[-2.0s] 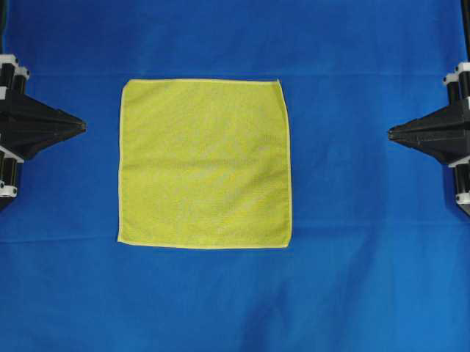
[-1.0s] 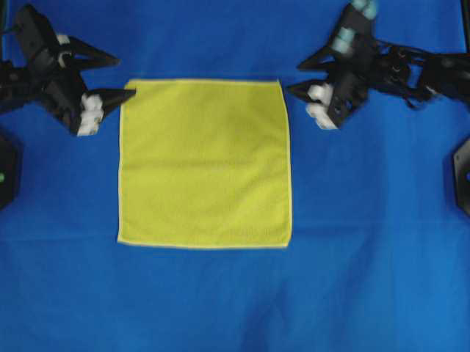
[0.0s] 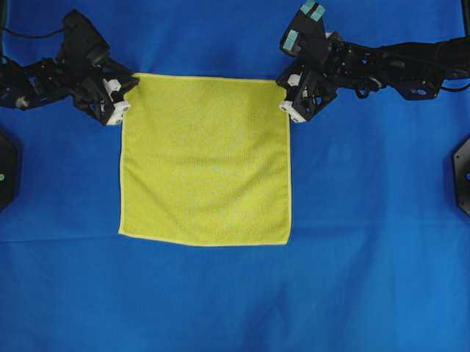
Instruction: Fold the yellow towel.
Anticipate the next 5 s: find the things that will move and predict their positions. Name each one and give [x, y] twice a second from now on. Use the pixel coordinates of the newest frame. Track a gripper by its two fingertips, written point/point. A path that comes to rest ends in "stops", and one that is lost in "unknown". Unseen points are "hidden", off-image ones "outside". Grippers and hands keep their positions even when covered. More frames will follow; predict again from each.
yellow towel: [205, 160] [206, 161] [205, 156] [206, 182] [204, 199] [204, 200] [205, 201] [205, 201] [206, 198] [208, 190] [210, 183]
robot's left gripper: [130, 78]/[138, 87] [133, 87]/[137, 93] [123, 84]/[126, 90] [129, 155]/[129, 163] [122, 224]/[120, 232] [127, 229]/[123, 247] [132, 207]/[123, 247] [128, 159]/[130, 195] [120, 151]/[125, 177] [119, 167]/[120, 177] [122, 172]/[123, 179]
robot's right gripper: [278, 87]/[284, 78] [277, 86]/[283, 77] [275, 75]/[281, 64] [279, 146]/[282, 133] [287, 218]/[288, 204] [284, 221]/[285, 206] [279, 235]/[279, 189] [276, 172]/[287, 134] [277, 169]/[289, 134] [280, 166]/[283, 153] [280, 164]/[284, 150]

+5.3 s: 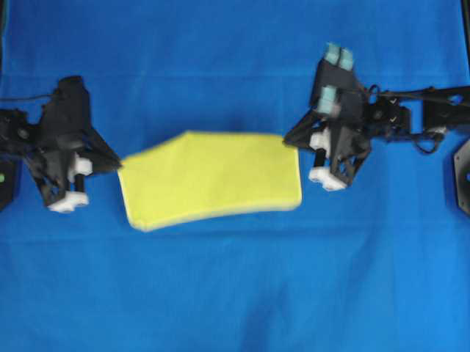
yellow towel: [211, 178] [217, 162] [232, 136] [245, 133] [275, 139] [324, 145] [289, 152] [273, 153] [265, 156] [259, 156] [258, 155]
robot's left gripper: [120, 162]/[121, 170] [114, 157]/[114, 165] [152, 193]/[151, 202] [230, 228]/[227, 237] [267, 236]/[264, 246] [328, 247]/[325, 256] [260, 235]/[258, 244] [232, 233]/[231, 241] [235, 226]/[229, 260] [223, 212]/[215, 259] [193, 149]/[190, 198]
robot's right gripper: [284, 149]/[287, 134] [293, 141]/[297, 126] [290, 66]/[298, 53] [253, 33]/[260, 19] [281, 43]/[289, 29] [331, 52]/[339, 39] [275, 59]/[282, 47] [249, 63]/[255, 50] [240, 74]/[257, 34] [243, 75]/[258, 34] [285, 86]/[300, 41]

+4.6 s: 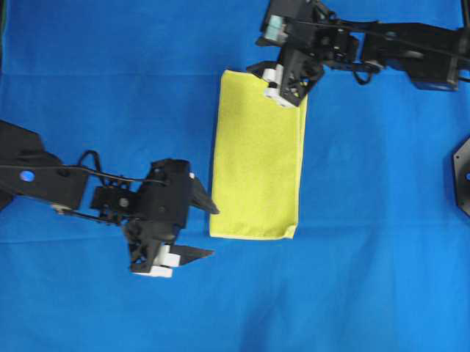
yellow towel: [258, 155] [258, 155] [258, 155] [258, 155] [258, 155] [258, 154] [259, 153] [258, 142] [256, 153] [256, 176] [257, 179]
robot's left gripper: [218, 210]/[210, 258] [187, 133]/[185, 182] [148, 92]/[153, 140] [166, 70]/[175, 116] [210, 45]/[226, 82] [222, 57]/[237, 88] [231, 75]/[233, 80] [230, 57]/[232, 63] [220, 91]/[221, 98] [215, 173]/[214, 180] [215, 204]/[214, 211]
robot's right gripper: [246, 76]/[262, 34] [295, 89]/[309, 43] [332, 124]/[341, 79] [319, 96]/[335, 55] [291, 84]/[311, 51] [290, 96]/[309, 65] [295, 86]/[301, 74] [294, 71]/[301, 59] [290, 104]/[295, 90] [294, 169]/[296, 155] [296, 196]/[298, 181]

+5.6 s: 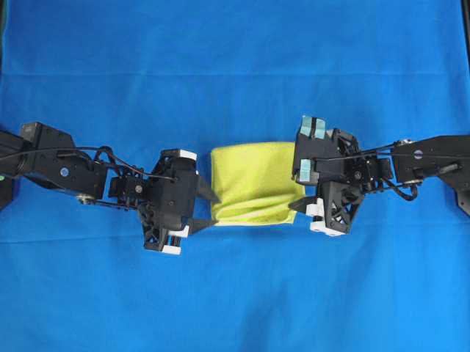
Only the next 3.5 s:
robot's left gripper: [220, 202]/[216, 226] [209, 179]/[201, 221] [152, 143]/[145, 191] [91, 131]/[87, 176] [85, 131]/[81, 176] stops
robot's right gripper: [291, 215]/[296, 172] [292, 212]/[295, 167] [353, 182]/[352, 130] [394, 181]/[391, 133] [391, 179]/[389, 132] stops

